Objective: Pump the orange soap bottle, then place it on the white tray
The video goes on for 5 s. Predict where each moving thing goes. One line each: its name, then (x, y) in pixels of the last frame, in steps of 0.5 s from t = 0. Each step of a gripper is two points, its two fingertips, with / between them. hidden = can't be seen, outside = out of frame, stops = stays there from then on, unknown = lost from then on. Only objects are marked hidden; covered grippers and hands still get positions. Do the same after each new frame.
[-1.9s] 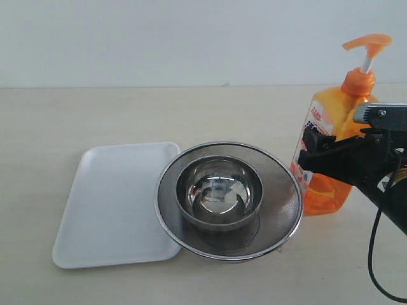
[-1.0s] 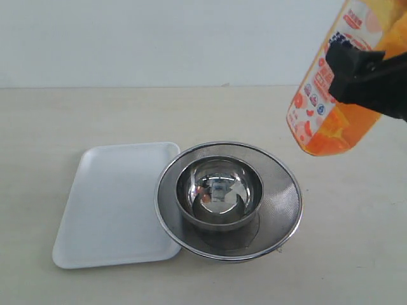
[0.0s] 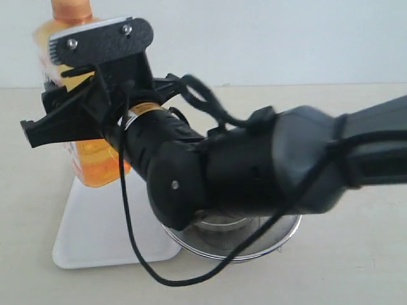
orange soap pump bottle: (89, 97) (100, 112) (112, 127) (118, 136) stops
robot's right gripper: (50, 89)/(104, 73) (90, 127)/(133, 114) (97, 135)/(139, 123) (79, 133)/(144, 114) (85, 115)/(155, 98) (78, 139)/(151, 110) (73, 159)/(156, 119) (175, 177)/(265, 142) (207, 178)/(258, 158) (277, 139)/(278, 138) (293, 166)/(295, 166)

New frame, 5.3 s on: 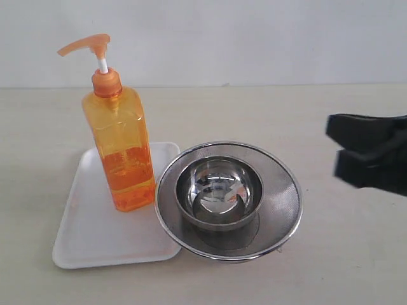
robot's right gripper: (328, 122)/(329, 122) outside outside outside outside outside stops

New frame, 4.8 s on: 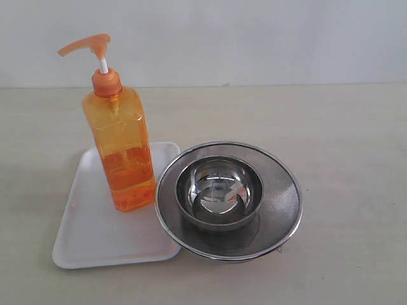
robot's left gripper: outside outside outside outside outside outside (2, 124)/(5, 124) (58, 88)/(80, 94) (85, 83)/(113, 91) (99, 80)/(124, 87) (104, 76)/(120, 81)

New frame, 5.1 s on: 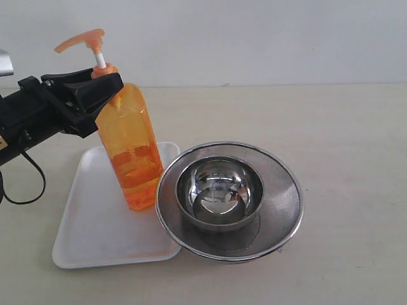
orange soap pump bottle: (124, 133) (125, 139) (103, 140) (108, 138) (111, 144) (111, 144) (111, 144) (109, 144) stops
robot's left gripper: (104, 76)/(120, 82) (112, 79)/(128, 88) (92, 75)/(103, 86) (99, 77)/(108, 90) (106, 83)/(114, 96) (106, 82)/(115, 98) (97, 77)/(110, 97) (78, 90)/(88, 98) (75, 91)/(84, 96) (77, 113)/(78, 113) (45, 104)/(46, 105)

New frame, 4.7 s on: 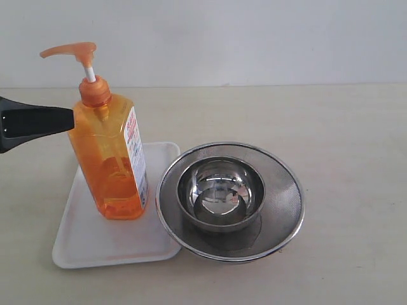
robot's left gripper: (73, 118)/(74, 118) (20, 104)/(20, 105) outside outside outside outside outside outside outside outside outside

